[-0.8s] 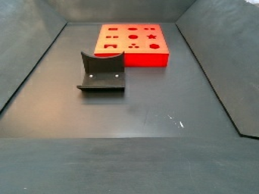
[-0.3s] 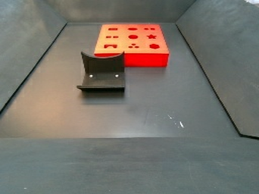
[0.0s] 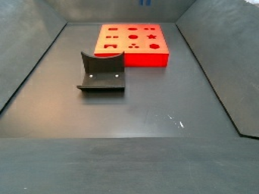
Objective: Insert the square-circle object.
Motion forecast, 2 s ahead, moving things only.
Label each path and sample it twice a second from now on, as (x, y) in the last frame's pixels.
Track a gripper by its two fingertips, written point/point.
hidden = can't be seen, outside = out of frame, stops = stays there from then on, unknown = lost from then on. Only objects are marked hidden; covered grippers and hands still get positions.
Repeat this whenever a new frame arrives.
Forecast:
blue square-circle peg: (145, 1) (147, 6) (150, 12) (152, 16) (153, 21)
robot gripper: outside outside (144, 9)/(158, 9) (145, 12)/(159, 11) (146, 18)/(159, 18)

